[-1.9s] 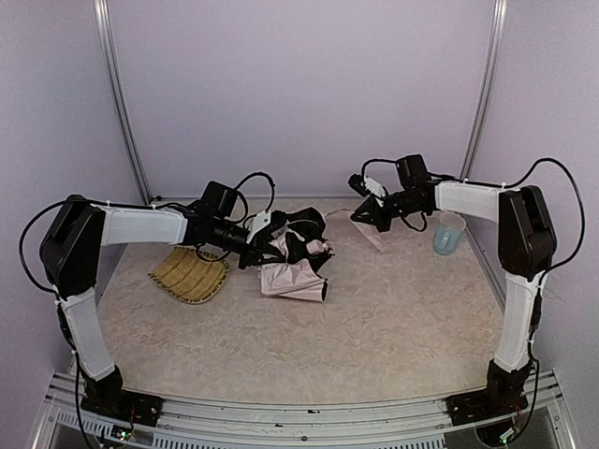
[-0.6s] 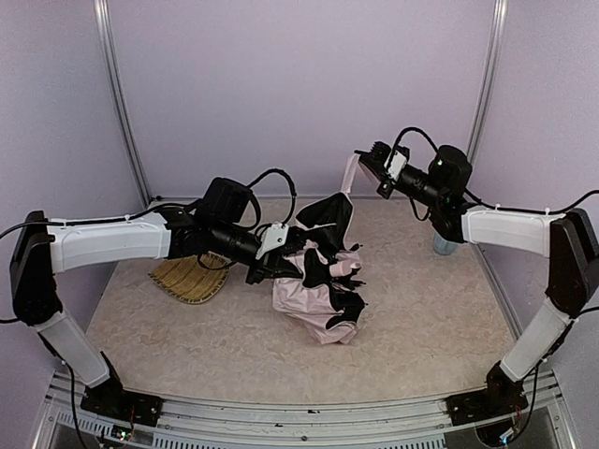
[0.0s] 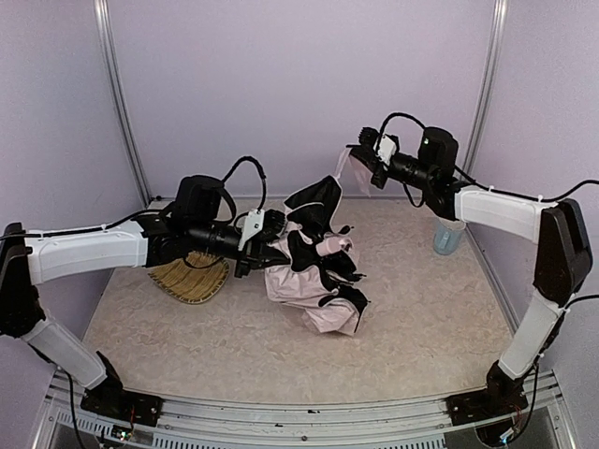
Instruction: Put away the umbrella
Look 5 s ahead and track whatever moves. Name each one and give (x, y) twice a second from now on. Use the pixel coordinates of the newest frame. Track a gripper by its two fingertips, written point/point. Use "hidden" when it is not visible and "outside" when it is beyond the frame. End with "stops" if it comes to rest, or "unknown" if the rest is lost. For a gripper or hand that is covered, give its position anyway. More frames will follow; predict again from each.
pink and black folding umbrella: (314, 259) (288, 205) (283, 208) (287, 215) (304, 257) (315, 289) (319, 285) (322, 273) (323, 281) (321, 281) (317, 286)
robot's left gripper: (294, 253)/(294, 258) (251, 188)/(252, 191) (240, 183)/(241, 184) (246, 187)/(248, 188) (281, 235)/(281, 238) (302, 275)/(303, 279) (315, 263)/(316, 267) (293, 255)/(304, 289) (303, 215)/(313, 251) (308, 261)/(308, 261) (305, 326)/(304, 327)
robot's right gripper: (349, 149)/(349, 149) (332, 222)/(332, 222) (321, 258)/(321, 258) (324, 277)/(324, 277) (351, 240)/(351, 240) (359, 141)/(359, 141) (339, 143)/(339, 142) (330, 185)/(330, 185) (306, 228)/(306, 228) (316, 246)/(320, 204) (331, 232)/(347, 223)

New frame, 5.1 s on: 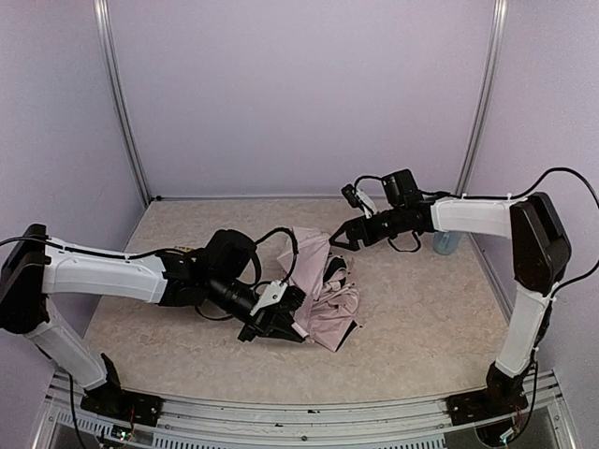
pink and black folding umbrella: (316, 287) (314, 301) (311, 307) (312, 311) (317, 295) (333, 217) (322, 188) (293, 264) (293, 266) (291, 274) (288, 292)
robot's left gripper: (304, 338)/(303, 339) (297, 364)/(296, 365) (292, 364)/(292, 365) (290, 361)/(289, 362) (293, 322)/(292, 338) (261, 252)/(271, 277) (239, 234)/(257, 246) (254, 249)/(270, 265) (267, 232)/(277, 255) (298, 223)/(301, 235) (294, 336)/(294, 336)
robot's right gripper: (331, 241)/(348, 234) (327, 280)/(341, 281) (323, 254)/(337, 247) (303, 307)/(317, 289) (315, 276)/(318, 272) (344, 171)/(346, 169) (304, 245)/(305, 243) (280, 313)/(288, 277) (284, 337)/(289, 294) (320, 281)/(337, 251) (323, 262)/(342, 241)

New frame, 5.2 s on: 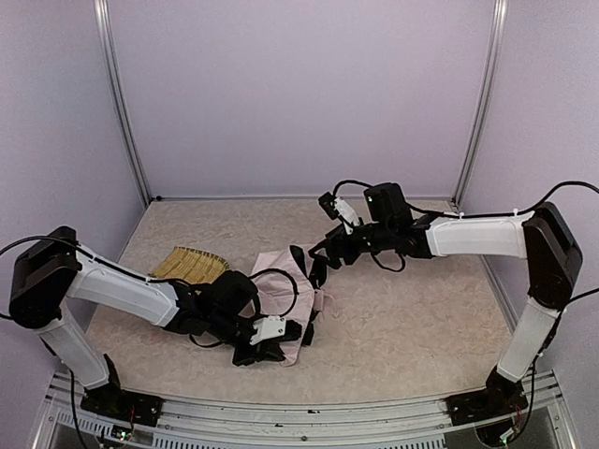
pink and black folding umbrella: (287, 298) (287, 296) (287, 294) (287, 294) (292, 285) (302, 256) (303, 231) (311, 194) (307, 148) (308, 148) (318, 222)
robot's left gripper: (283, 357)/(283, 358) (288, 338)/(288, 362) (261, 236)/(271, 278) (281, 250)/(288, 274) (290, 271)/(290, 272) (306, 304)/(306, 306) (271, 245)/(273, 285) (258, 259)/(265, 288) (271, 239)/(279, 267) (284, 262)/(284, 262) (289, 212)/(289, 213)
robot's right gripper: (310, 254)/(327, 238) (298, 267)/(313, 251) (322, 287)/(336, 273) (316, 307)/(323, 299) (315, 300)/(318, 296) (329, 246)/(331, 240) (336, 228)/(340, 221) (346, 189)/(350, 181) (348, 139)/(351, 129) (349, 136)/(350, 127) (342, 241)/(341, 228)

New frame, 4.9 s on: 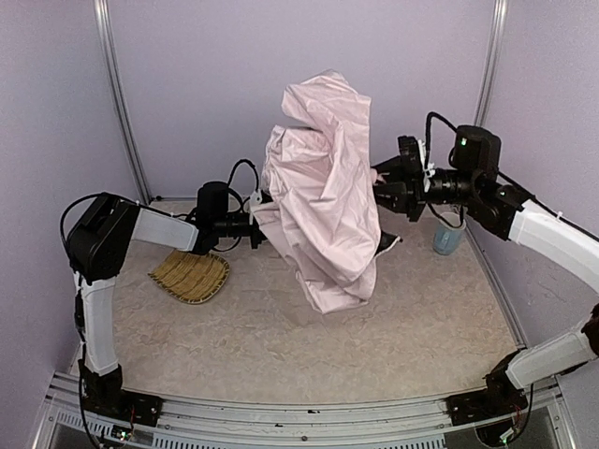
pink and black folding umbrella: (324, 194) (298, 313) (298, 316) (299, 318) (301, 314) (303, 315) (305, 317) (305, 317) (306, 316) (310, 321) (310, 320)
robot's left gripper: (290, 223)/(291, 224) (293, 206)/(293, 207) (292, 214)/(293, 216) (269, 194)/(289, 211) (258, 188)/(280, 217) (290, 309)/(285, 354) (291, 313)/(289, 357) (291, 305)/(290, 351) (301, 320)/(301, 353) (305, 270)/(306, 274) (324, 328)/(317, 367)
robot's right gripper: (356, 190)/(356, 177) (332, 317)/(330, 306) (329, 318)/(328, 307) (331, 322)/(330, 312) (332, 314)/(332, 304) (333, 314)/(334, 295) (326, 288)/(326, 271) (297, 280)/(298, 275) (296, 290)/(297, 285) (297, 299)/(298, 295) (297, 299)/(298, 295)

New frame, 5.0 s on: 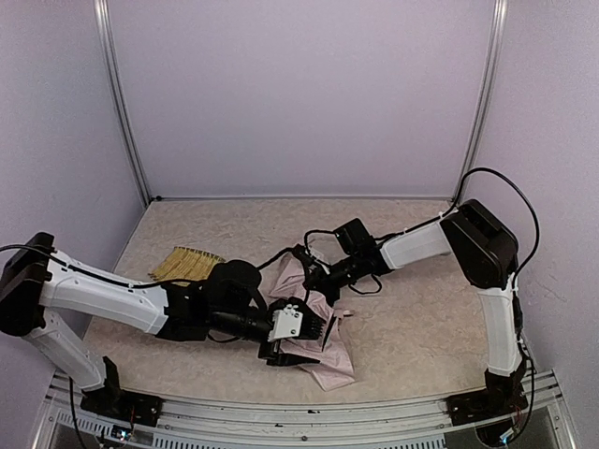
pink and black folding umbrella: (310, 321) (310, 311) (304, 296) (299, 295) (300, 296) (302, 295) (303, 295) (306, 300) (314, 310) (319, 313) (324, 311)
robot's left gripper: (324, 322)/(318, 361) (326, 353)/(323, 363) (306, 272)/(306, 273) (297, 287)/(297, 287) (300, 292)/(301, 292) (302, 293)/(302, 293) (290, 279)/(296, 287) (260, 251)/(265, 267) (301, 299)/(302, 331) (306, 314)/(305, 328) (308, 314)/(309, 323)
robot's right gripper: (297, 299)/(298, 295) (298, 298)/(298, 295) (298, 300)/(299, 297) (320, 289)/(324, 285) (316, 286)/(326, 262) (308, 322)/(307, 292) (308, 317)/(307, 304) (315, 320)/(316, 311) (323, 330)/(323, 324) (323, 328)/(322, 318) (341, 299)/(349, 275)

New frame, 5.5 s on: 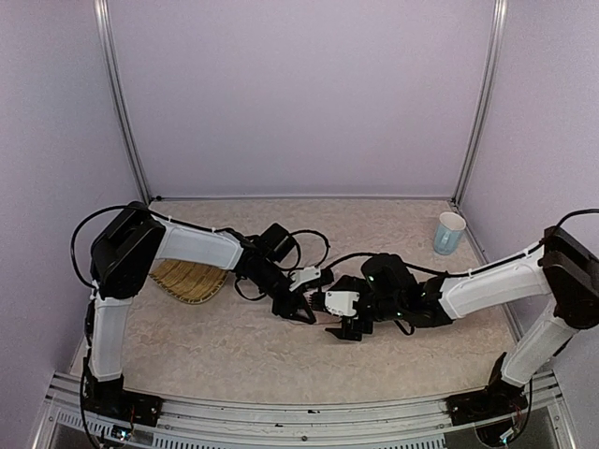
pink and black folding umbrella: (328, 310) (322, 309) (316, 305) (311, 297) (311, 295) (316, 294) (327, 291) (331, 293) (329, 298) (326, 302) (324, 305)
robot's left gripper: (312, 318)/(312, 324) (312, 319)/(312, 327) (277, 293)/(282, 310) (288, 284)/(291, 310) (299, 284)/(300, 309) (307, 290)/(307, 304) (318, 295)/(318, 306) (316, 298)/(317, 305) (313, 307)/(313, 313) (308, 305)/(309, 314) (269, 277)/(274, 296)
robot's right gripper: (327, 329)/(330, 291) (325, 321)/(324, 301) (321, 318)/(321, 302) (318, 310)/(318, 300) (317, 309)/(317, 300) (321, 310)/(321, 297) (339, 297)/(342, 274) (344, 310)/(347, 276) (336, 315)/(333, 286) (332, 312)/(330, 296) (329, 320)/(328, 305)

